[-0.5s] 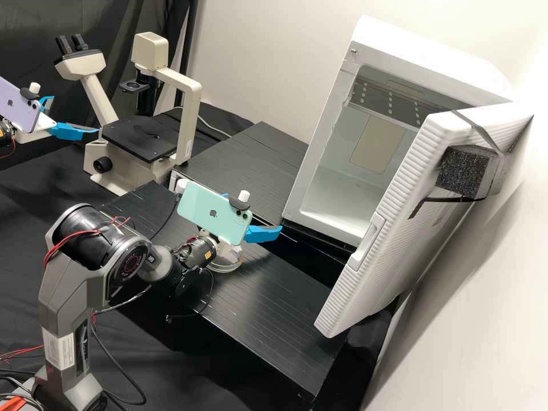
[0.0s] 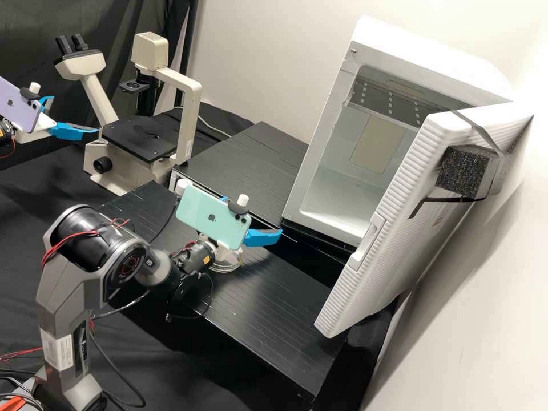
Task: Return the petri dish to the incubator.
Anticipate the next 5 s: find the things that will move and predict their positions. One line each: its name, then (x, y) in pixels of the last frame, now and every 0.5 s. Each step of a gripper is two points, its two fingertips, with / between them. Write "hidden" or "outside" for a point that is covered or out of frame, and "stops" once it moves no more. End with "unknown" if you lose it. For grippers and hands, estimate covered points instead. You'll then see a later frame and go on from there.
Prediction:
clear petri dish: (221, 254) (221, 254) (221, 254) (221, 254) (221, 254) (221, 253) (224, 253) (232, 254) (259, 255) (315, 233) (340, 222)
robot's right gripper: (280, 234)/(229, 202) (259, 260)/(204, 220) (249, 270)/(189, 237) (237, 268)/(194, 245) (239, 266)/(197, 242) (241, 267)/(199, 244) (240, 264)/(197, 243) (251, 265)/(207, 242) (278, 269)/(238, 239) (338, 245)/(299, 214) (367, 231)/(328, 202)

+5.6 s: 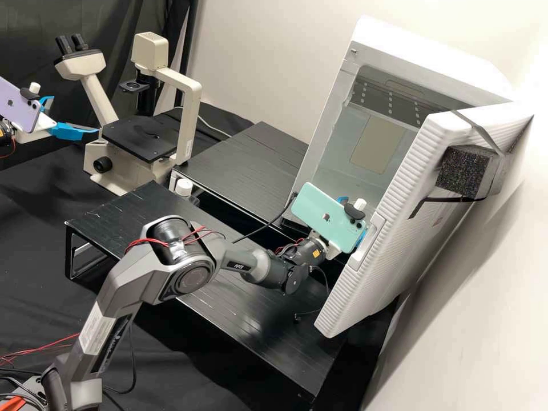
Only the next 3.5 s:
clear petri dish: (360, 212) (357, 205) (354, 198) (360, 201) stops
robot's right gripper: (383, 230)/(346, 201) (384, 219)/(348, 192) (374, 215)/(339, 192) (380, 217)/(345, 193) (386, 225)/(338, 192) (382, 226)/(335, 192) (385, 243)/(338, 199) (369, 249)/(318, 202)

